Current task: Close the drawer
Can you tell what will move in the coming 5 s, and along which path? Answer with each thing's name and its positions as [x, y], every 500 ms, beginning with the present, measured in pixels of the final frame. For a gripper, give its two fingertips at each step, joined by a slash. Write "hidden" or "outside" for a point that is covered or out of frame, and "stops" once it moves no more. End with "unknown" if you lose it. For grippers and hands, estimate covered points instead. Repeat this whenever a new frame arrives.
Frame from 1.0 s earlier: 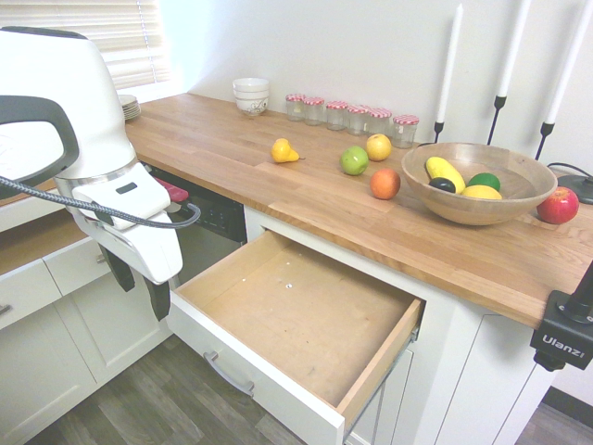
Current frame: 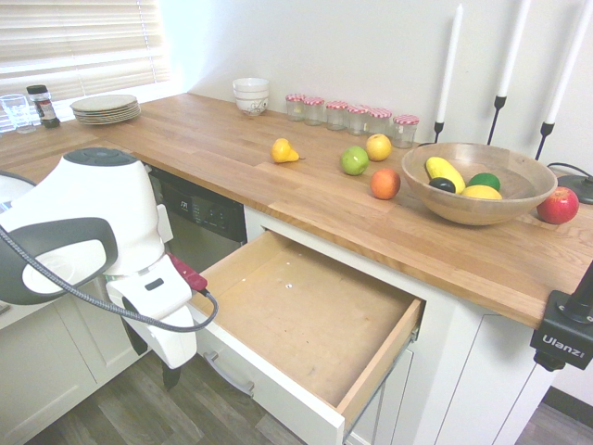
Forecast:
white wooden drawer with metal handle: [295, 332] [295, 332] [295, 332] [295, 332] [295, 332] [295, 332] [295, 332] [299, 329] [312, 318] [325, 306] [332, 299]
white robot gripper with black fingers: [141, 354]/[170, 388] [152, 369]/[183, 403] [164, 384]/[196, 418] [175, 400]/[208, 433] [173, 397]/[205, 429] [171, 392]/[205, 424] [177, 380]/[212, 413] [197, 366]/[232, 398] [222, 348]/[256, 378] [245, 329]/[278, 359] [259, 316]/[293, 343]

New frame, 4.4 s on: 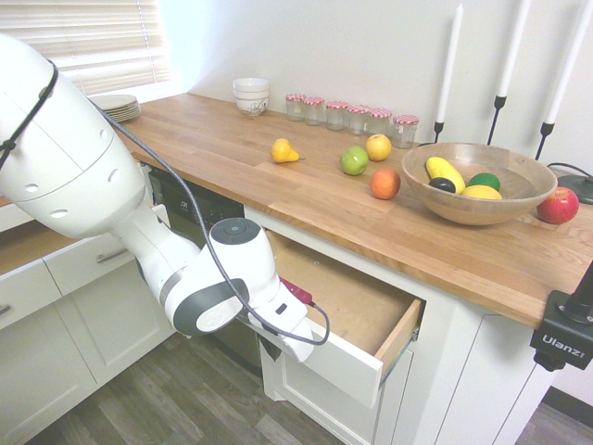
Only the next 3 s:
white wooden drawer with metal handle: [323, 307] [330, 300] [338, 293] [345, 286] stops
white robot gripper with black fingers: [242, 332]/[275, 362] [256, 319]/[290, 346] [271, 305]/[305, 331] [285, 292]/[321, 316] [291, 288]/[326, 312] [284, 293]/[318, 318] [268, 311]/[298, 338]

